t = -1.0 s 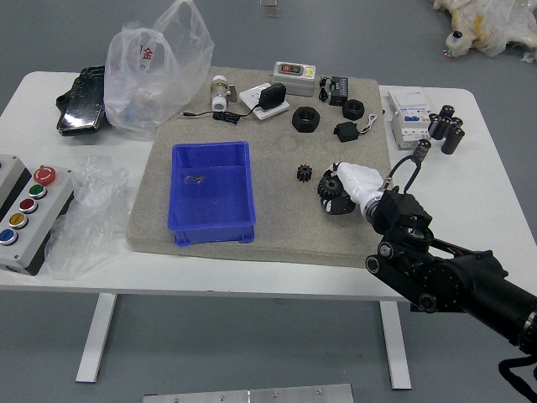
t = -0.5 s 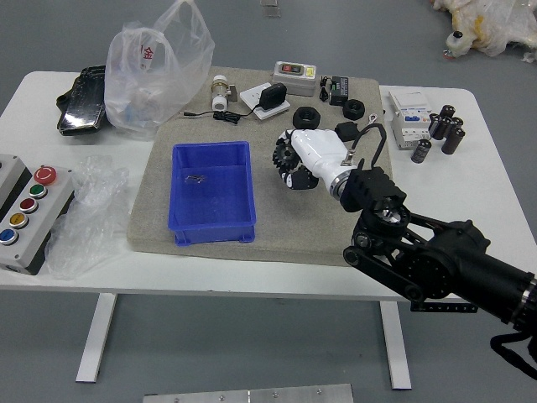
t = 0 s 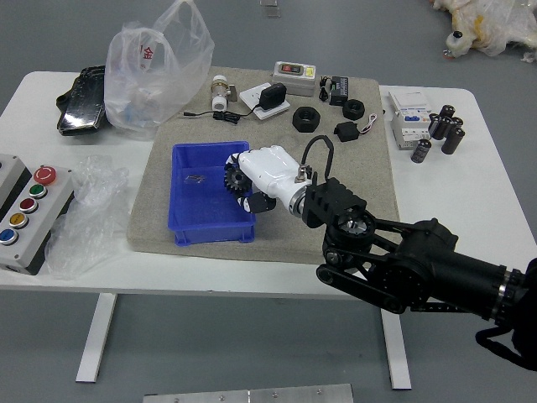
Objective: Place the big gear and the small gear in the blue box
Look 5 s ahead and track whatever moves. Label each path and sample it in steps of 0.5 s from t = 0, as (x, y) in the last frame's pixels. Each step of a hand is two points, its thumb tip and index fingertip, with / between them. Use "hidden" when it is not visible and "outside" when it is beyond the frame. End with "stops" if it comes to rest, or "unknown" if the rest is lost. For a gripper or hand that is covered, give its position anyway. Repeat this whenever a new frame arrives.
big black gear: (237, 179) (233, 184) (216, 199) (212, 202) stops
small black gear: (305, 173) (305, 173) hidden (305, 173) (305, 173) (301, 175) (296, 119) (225, 159) (191, 193) (200, 193) (204, 188)
white five-fingered robot hand: (240, 200)/(227, 165) (235, 203)/(223, 169) (233, 199)/(221, 142) (262, 174)/(265, 116) (297, 184)/(301, 145) (302, 186)/(301, 164) (297, 130)/(294, 109) (231, 170)/(221, 148) (200, 203)/(185, 183) (208, 204)/(194, 183) (212, 199)/(199, 177)

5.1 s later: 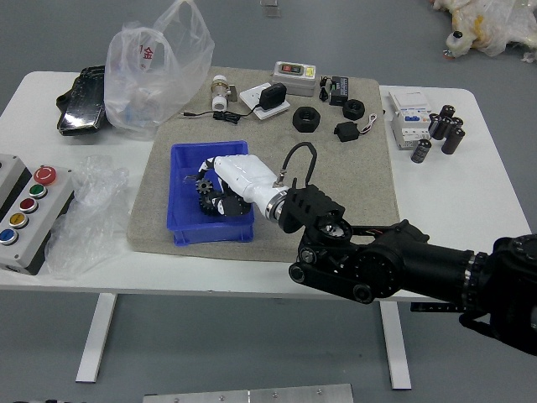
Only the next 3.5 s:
small black gear: (205, 187) (206, 189) (212, 199) stops
white five-fingered robot hand: (212, 198)/(200, 176) (214, 200)/(201, 178) (213, 202)/(197, 163) (203, 160)/(184, 114) (281, 103)/(279, 62) (385, 67)/(396, 48) (469, 101)/(482, 90) (514, 130)/(516, 118)

